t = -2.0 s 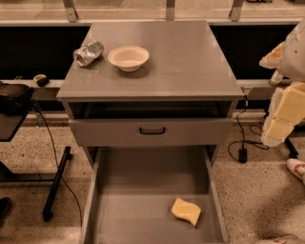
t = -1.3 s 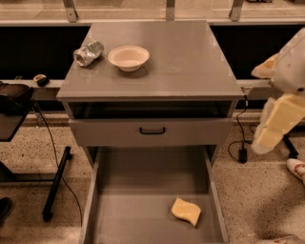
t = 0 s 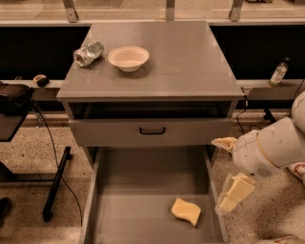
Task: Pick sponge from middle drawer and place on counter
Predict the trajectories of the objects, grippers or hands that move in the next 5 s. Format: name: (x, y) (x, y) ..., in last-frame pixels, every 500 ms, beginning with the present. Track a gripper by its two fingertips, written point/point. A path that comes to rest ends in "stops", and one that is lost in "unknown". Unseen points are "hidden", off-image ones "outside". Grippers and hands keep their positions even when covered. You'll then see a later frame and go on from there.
white gripper with yellow fingers: (213, 142)/(219, 212) (208, 156)/(209, 220) (202, 180)/(201, 236) (199, 181)/(197, 236) (192, 187)/(189, 238) (191, 192)/(186, 241) (191, 193)/(184, 242) (188, 194)/(182, 241) (184, 189)/(181, 236) (188, 188)/(184, 231) (192, 193)/(188, 228)

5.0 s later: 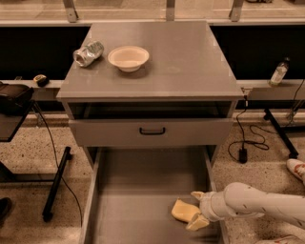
yellow sponge: (186, 213) (186, 211) (186, 211) (183, 210) (174, 206) (170, 195) (174, 173) (180, 167) (203, 150) (223, 127) (230, 94)
white gripper with yellow fingers: (192, 193)/(188, 228) (196, 199)/(192, 229) (196, 203)/(193, 225) (193, 202)/(190, 223) (185, 196)/(183, 219) (181, 185)/(180, 208) (185, 162)/(186, 186) (190, 157)/(191, 181) (213, 143)/(213, 166) (232, 122)/(232, 144) (240, 90)/(240, 110)

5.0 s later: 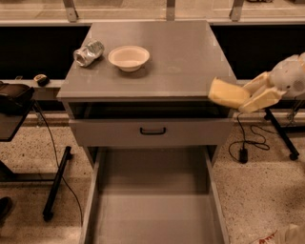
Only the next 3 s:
yellow sponge: (230, 94) (231, 73) (218, 65) (202, 64) (196, 67) (197, 69) (198, 74)
white gripper with yellow fingers: (240, 90)/(240, 110) (243, 70)/(241, 86) (231, 62)/(228, 76) (215, 62)/(211, 75) (208, 64)/(205, 78) (209, 64)/(205, 78) (210, 64)/(204, 81)

